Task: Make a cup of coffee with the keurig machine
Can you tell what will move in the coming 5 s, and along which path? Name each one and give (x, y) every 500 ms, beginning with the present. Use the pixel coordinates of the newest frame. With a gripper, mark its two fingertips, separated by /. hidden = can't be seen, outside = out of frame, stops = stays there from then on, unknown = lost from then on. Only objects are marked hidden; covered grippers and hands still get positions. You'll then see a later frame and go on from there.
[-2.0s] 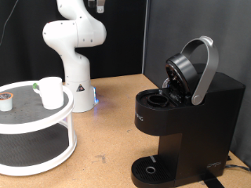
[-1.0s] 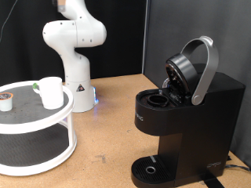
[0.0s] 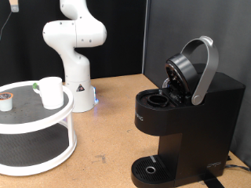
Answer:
white coffee pod with orange rim: (5, 102) (5, 102) (5, 102) (5, 102) (5, 102) (5, 102) (5, 102) (5, 102) (5, 102) (4, 102) (5, 96)
white robot gripper: (15, 11)/(15, 5) (10, 38)/(11, 31) (10, 54)/(11, 45) (11, 72)/(12, 62) (11, 85)/(13, 75) (7, 90)/(10, 80) (3, 96)/(9, 85) (3, 100)/(10, 89) (3, 103)/(10, 92) (2, 103)/(8, 95) (3, 97)/(8, 90)

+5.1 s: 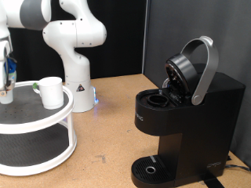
white coffee pod with orange rim: (5, 94) (8, 91) (30, 88) (46, 80) (68, 69) (85, 59) (106, 46) (128, 34) (133, 35) (148, 48) (150, 61)
white robot gripper: (3, 95)/(8, 89) (6, 92)/(11, 85) (26, 88)/(32, 81) (41, 80)/(47, 74) (63, 68)/(67, 61) (82, 57)/(83, 52) (106, 44)/(101, 40) (129, 31)/(121, 29) (135, 31)/(125, 29) (152, 45)/(142, 42) (154, 59)/(143, 55)

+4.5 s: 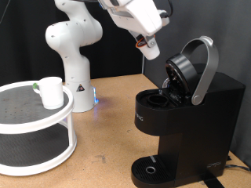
white coffee pod with orange rim: (148, 48) (150, 61) (152, 74) (154, 86) (155, 93) (155, 96) (156, 97) (157, 99) stops
white robot gripper: (152, 45)/(142, 42) (154, 59)/(143, 55) (155, 72)/(145, 68) (158, 85)/(147, 79) (159, 93)/(149, 86) (161, 97)/(150, 89) (162, 99)/(151, 91) (164, 102)/(152, 92) (168, 105)/(150, 90) (160, 93)/(142, 81) (153, 79)/(137, 69)

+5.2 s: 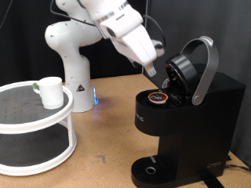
white robot gripper: (153, 74)/(136, 66) (142, 42)/(129, 38) (142, 33)/(130, 29) (179, 23)/(161, 23) (194, 23)/(173, 21) (210, 12)/(187, 10) (225, 16)/(200, 13) (228, 24)/(208, 21) (222, 31)/(213, 29) (217, 37)/(212, 36) (214, 40)/(210, 39)

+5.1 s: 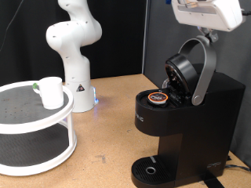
black Keurig lid with silver handle: (191, 71) (181, 72) (175, 79) (170, 85) (169, 90) (168, 93) stops
white robot gripper: (213, 40)/(209, 39) (193, 39)/(189, 38) (171, 51)/(168, 49) (156, 64)/(153, 63) (149, 80)/(146, 79) (150, 88)/(147, 86) (161, 74)/(158, 72) (163, 62)/(160, 61) (155, 62)/(154, 60) (141, 54)/(141, 52) (123, 46)/(125, 43)

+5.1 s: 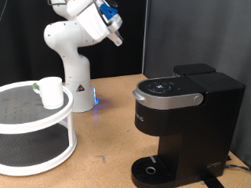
white robot gripper: (119, 44)/(121, 42) (109, 40)/(111, 37) (96, 36)/(98, 34) (83, 32)/(86, 29) (61, 31)/(64, 28) (42, 30)/(46, 28) (35, 30)/(39, 27) (30, 42)/(35, 40) (22, 58)/(36, 54) (16, 71)/(35, 64) (18, 81)/(37, 72)

